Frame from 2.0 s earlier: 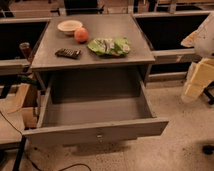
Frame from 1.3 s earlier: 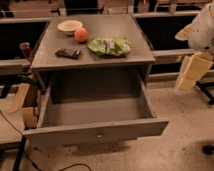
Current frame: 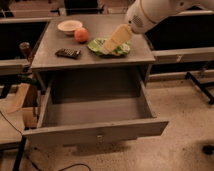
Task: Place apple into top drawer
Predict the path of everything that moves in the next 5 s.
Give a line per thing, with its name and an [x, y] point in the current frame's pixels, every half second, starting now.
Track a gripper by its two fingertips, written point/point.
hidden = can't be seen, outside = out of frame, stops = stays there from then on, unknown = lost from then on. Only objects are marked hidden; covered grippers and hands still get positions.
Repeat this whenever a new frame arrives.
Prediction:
robot gripper: [103, 51]/[128, 19] [101, 45]/[128, 16] [97, 40]/[123, 14] [88, 33]/[115, 13] [76, 25]/[105, 16] [65, 19]/[97, 18] [59, 17]/[94, 22] [59, 23]/[93, 27] [60, 29]/[94, 33] [62, 33]/[92, 36] [67, 35]/[89, 37]

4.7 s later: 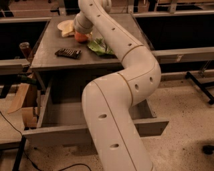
red apple: [81, 35] [79, 34] [79, 29] [82, 20] [87, 6] [96, 14] [88, 42] [81, 63] [81, 66] [82, 73] [86, 84]
robot gripper: [64, 35]/[91, 37] [68, 35]/[88, 36] [71, 29]/[89, 31] [73, 19]/[92, 21] [78, 5]/[96, 6] [88, 14]/[99, 12] [83, 45]/[91, 38] [78, 67]/[84, 58] [78, 70]/[84, 61] [79, 76]/[85, 68] [83, 85]/[89, 80]

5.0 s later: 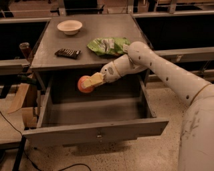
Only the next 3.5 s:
red apple: [86, 84] [89, 93] [90, 99] [89, 102] [90, 105] [91, 107] stops
robot gripper: [83, 85]/[89, 80] [86, 93]/[92, 89] [86, 99]/[93, 96] [86, 103]/[92, 99] [85, 102]/[94, 99] [86, 100]/[99, 97] [91, 96]/[105, 93] [98, 88]/[114, 85]

